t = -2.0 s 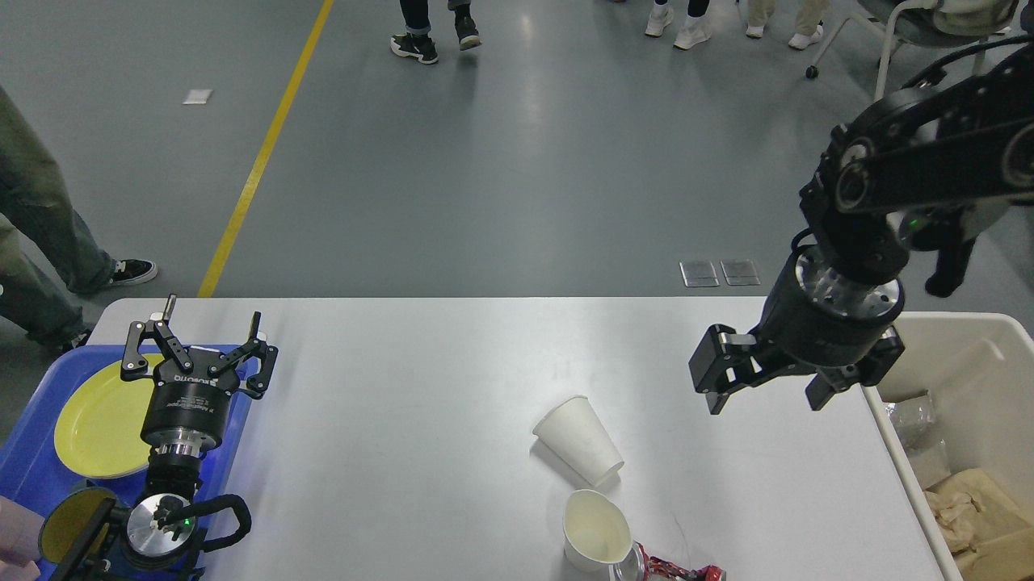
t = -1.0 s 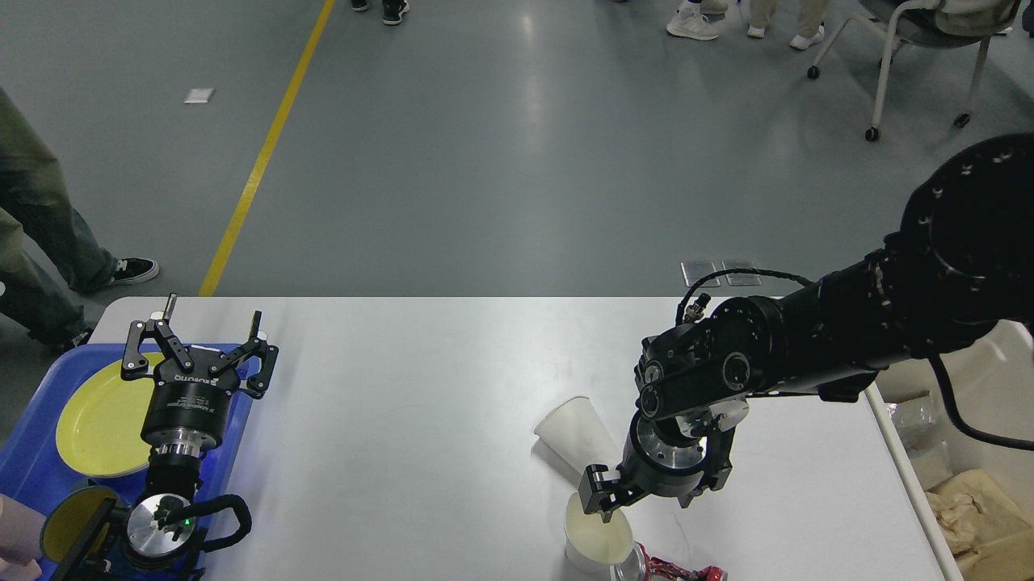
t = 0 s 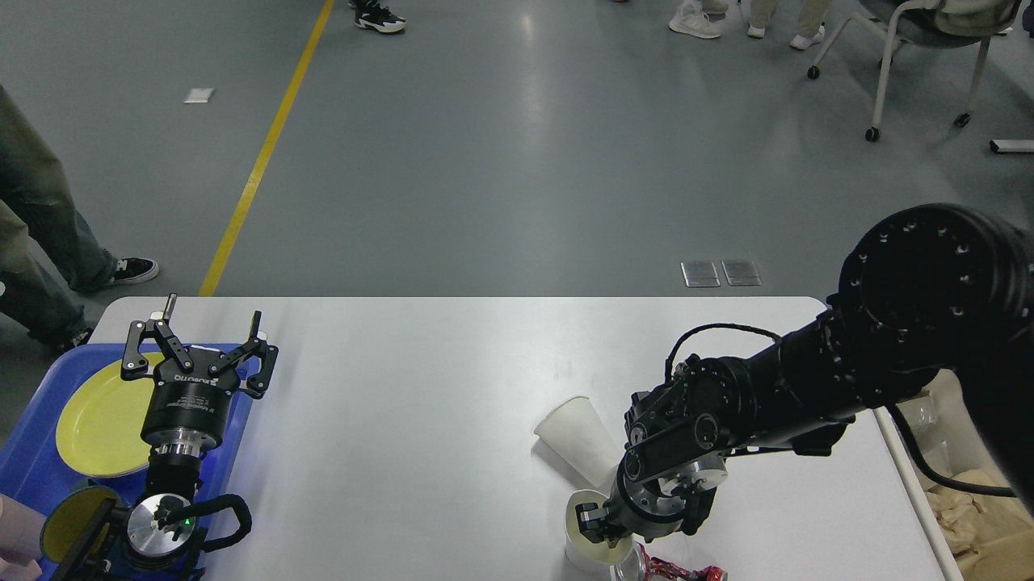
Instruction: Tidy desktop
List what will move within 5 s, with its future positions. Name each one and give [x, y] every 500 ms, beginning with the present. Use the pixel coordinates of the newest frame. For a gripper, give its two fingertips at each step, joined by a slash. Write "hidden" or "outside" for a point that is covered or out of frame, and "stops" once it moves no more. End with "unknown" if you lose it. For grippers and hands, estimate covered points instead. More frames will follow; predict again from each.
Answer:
white paper cup: [596, 533] [599, 526] [635, 429] [715, 370] [815, 346] [958, 363] [995, 429] [977, 499] [982, 502] [956, 488] [961, 466]
robot's right gripper: [631, 539]/[631, 539] [626, 533]/[626, 533] [653, 457]/[653, 457] [720, 393]/[720, 393] [806, 359]/[806, 359] [1006, 389]/[1006, 389] outside [1015, 532]/[1015, 532] [988, 499]/outside [985, 492]/outside [968, 394]/outside

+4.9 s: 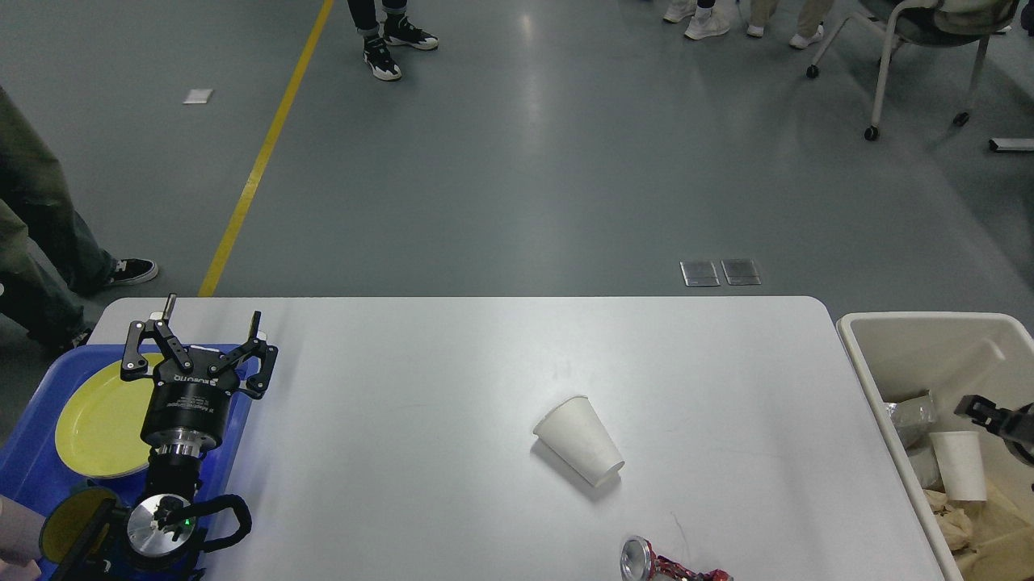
robot's right gripper: [980, 408]/outside [841, 308]/[926, 325] [753, 352]/[854, 347] [708, 357]/[807, 353] [591, 330]/[669, 327] [576, 421]/[632, 393] [555, 449]/[606, 420] [564, 451]/[615, 423] [557, 453]/[610, 427] [558, 447]/[599, 427] [576, 438]/[583, 434]

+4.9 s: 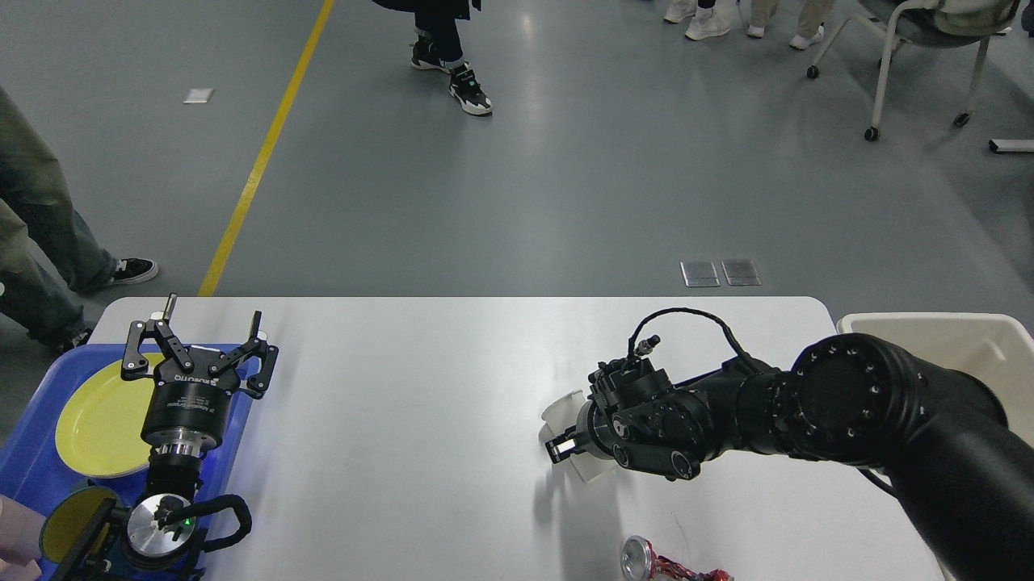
white paper cup: [580, 434] [595, 423] [658, 365] [748, 353] [881, 354] [996, 390] [999, 444] [1003, 478] hidden hidden hidden
robot's right gripper: [570, 442]/[588, 434] [585, 427]/[585, 427] [649, 365]/[649, 365] [735, 352]/[735, 352] [885, 330]/[885, 330] [999, 385]/[999, 385] [999, 436]/[999, 436] [990, 503]/[990, 503] [960, 462]/outside [952, 444]/[1027, 474] [879, 327]/[948, 356]

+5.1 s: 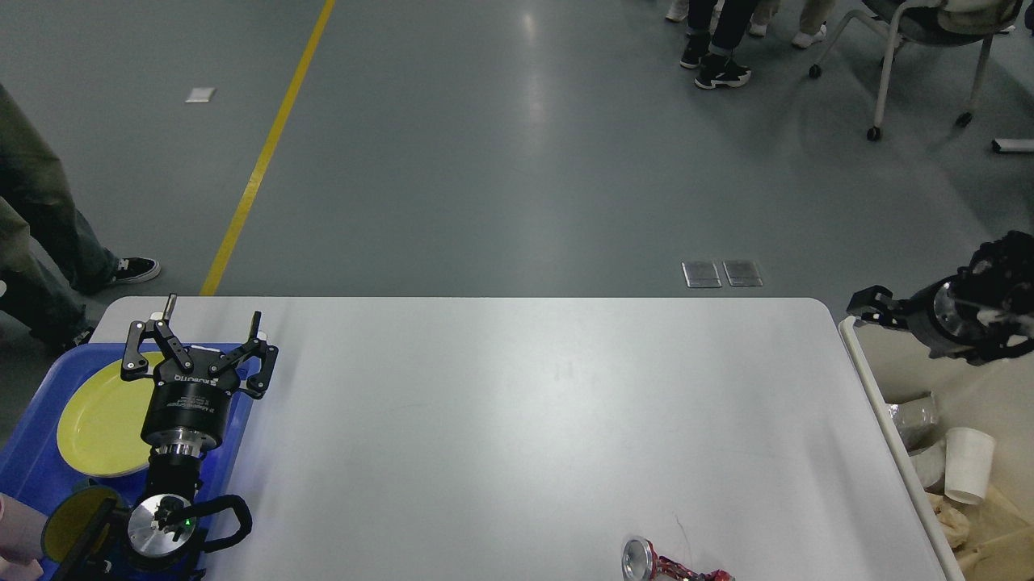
robot's right gripper: [852, 315]/[922, 342] [759, 327]/[848, 332] [726, 373]/[823, 366] [686, 376]/[777, 367] [675, 484]/[723, 437] outside/[711, 523] outside/[691, 554] outside/[686, 563] outside/[695, 568] outside/[690, 575] [695, 571]/[695, 571]

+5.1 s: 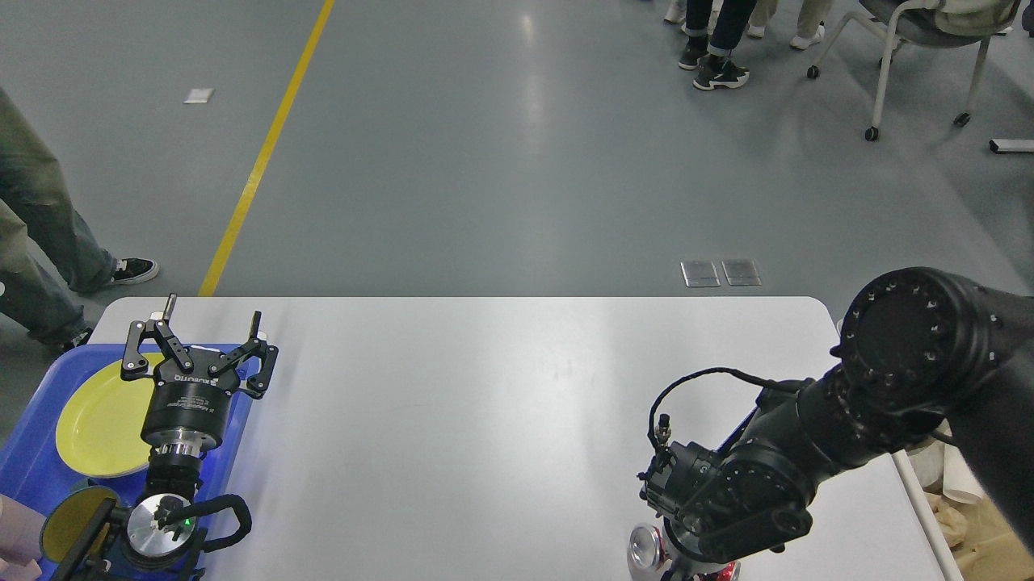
crushed red can: [682, 562] [703, 449] [772, 391] [873, 361] [997, 362] [1015, 426] [998, 459] [974, 504] [973, 507] [974, 510] hidden
robot's right gripper: [697, 555]/[697, 555] [705, 460]/[705, 460] [771, 408]/[771, 408] [915, 351]/[915, 351] [1001, 373]/[1001, 373] outside [1000, 484]/outside [988, 467]/outside [961, 268]/[999, 321] [917, 122]/[868, 185] [856, 236]/[799, 276]

